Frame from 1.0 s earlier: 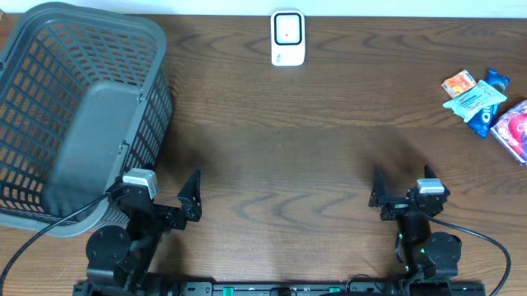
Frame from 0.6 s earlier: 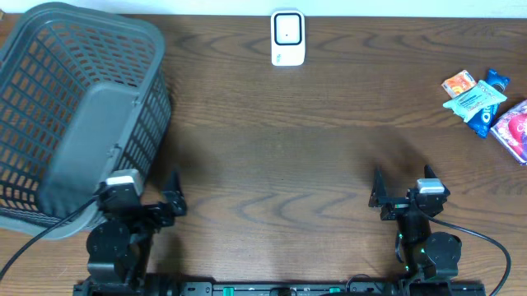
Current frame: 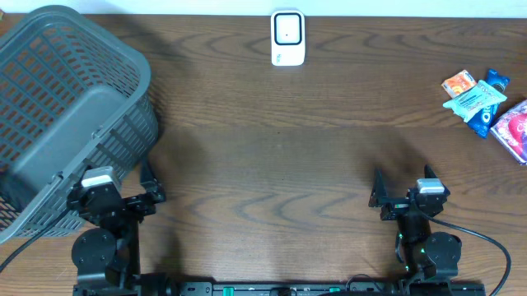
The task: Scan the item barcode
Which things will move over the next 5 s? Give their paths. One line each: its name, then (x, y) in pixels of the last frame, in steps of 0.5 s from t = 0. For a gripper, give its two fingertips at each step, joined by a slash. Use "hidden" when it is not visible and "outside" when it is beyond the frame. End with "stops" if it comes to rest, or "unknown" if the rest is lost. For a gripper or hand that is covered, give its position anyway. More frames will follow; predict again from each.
robot's left gripper: (92, 166)/(143, 155) (132, 177)/(174, 171) (130, 166)/(173, 163) (128, 171)/(170, 166) stops

